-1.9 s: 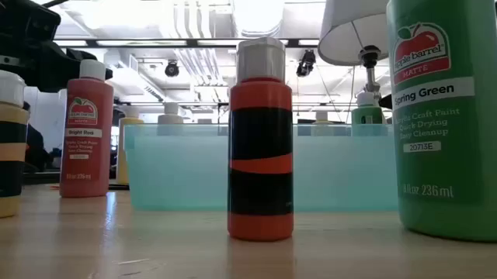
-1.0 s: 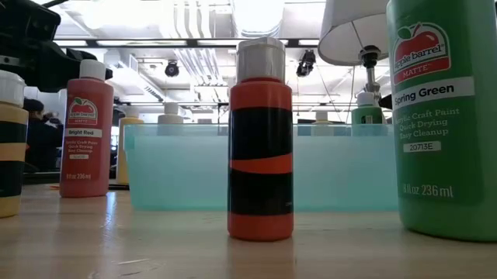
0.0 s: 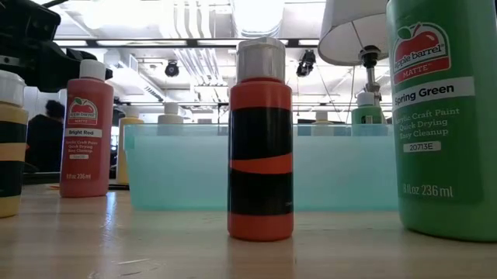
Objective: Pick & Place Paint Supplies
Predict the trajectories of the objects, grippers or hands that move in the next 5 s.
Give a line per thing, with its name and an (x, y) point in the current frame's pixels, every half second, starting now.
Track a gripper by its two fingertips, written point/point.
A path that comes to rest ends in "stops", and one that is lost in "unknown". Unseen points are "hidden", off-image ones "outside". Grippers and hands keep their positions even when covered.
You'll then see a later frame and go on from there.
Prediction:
green paint bottle: (368, 142) (368, 142) (368, 142) (368, 142) (368, 142) (368, 142) (368, 142) (368, 142) (369, 142) (358, 116) (340, 66)
robot's right gripper: (378, 6)/(377, 7) (343, 34)/(342, 34) (324, 36)/(323, 36) (373, 77)/(373, 78) (373, 95)/(377, 99) (363, 104)/(370, 110) (352, 113)/(360, 118) (349, 112)/(356, 116) (351, 115)/(354, 117) (339, 83)/(342, 85) (328, 25)/(327, 33)

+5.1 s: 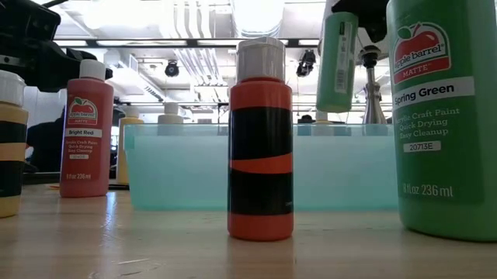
green paint bottle: (339, 57) (333, 88) (329, 112) (333, 130) (333, 138) stops
robot's right gripper: (325, 24)/(323, 33) (311, 51)/(310, 57) (311, 72)/(310, 78) (316, 91)/(316, 96) (315, 100)/(316, 105) (310, 87)/(312, 98) (314, 50)/(315, 67) (326, 82)/(333, 88) (326, 105)/(337, 109) (323, 106)/(332, 111) (315, 115)/(326, 121)

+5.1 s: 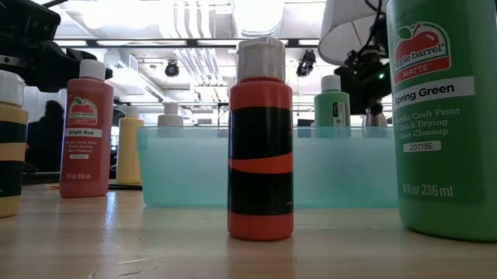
yellow paint bottle: (322, 147) (322, 147) hidden hidden hidden hidden (308, 54) (324, 59) (349, 95) (349, 133) (349, 133)
robot's right gripper: (312, 119)/(324, 124) (306, 129)/(319, 131) (309, 129)/(320, 131) (313, 129)/(318, 130) (313, 126)/(318, 127) (298, 70)/(300, 74) outside/(287, 6) (310, 9)/(308, 20) (322, 50)/(320, 58) (315, 89)/(313, 94) (316, 89)/(314, 93)

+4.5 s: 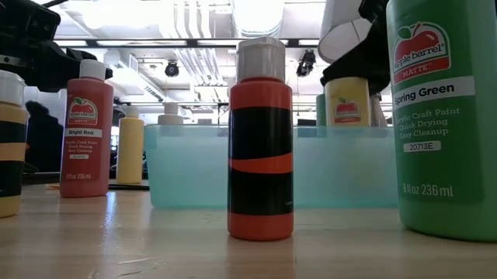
robot's right gripper: (315, 89)/(313, 94) (316, 89)/(314, 93) (317, 91)/(315, 98) (316, 74)/(312, 86) (315, 14)/(312, 37) (303, 59)/(309, 73) (279, 89)/(291, 100) (258, 119)/(274, 127) (272, 147)/(288, 153) (280, 151)/(297, 157) (275, 169)/(293, 174)

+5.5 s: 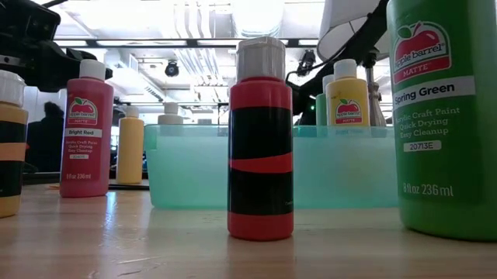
robot's right gripper: (277, 182)/(295, 184) (284, 185)/(296, 186) (286, 185)/(291, 186) (289, 188)/(289, 188) (279, 170)/(280, 170) (262, 121)/(262, 121) (267, 50)/(268, 50) outside outside outside outside

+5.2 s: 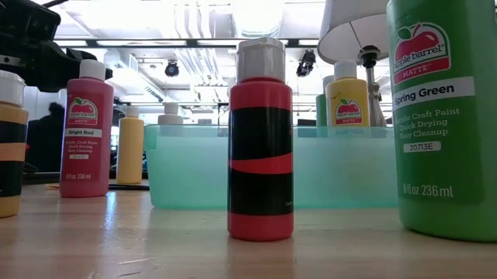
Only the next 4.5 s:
robot's right gripper: outside outside outside outside outside outside outside outside (321, 22)/(323, 28) (278, 66)/(285, 71)

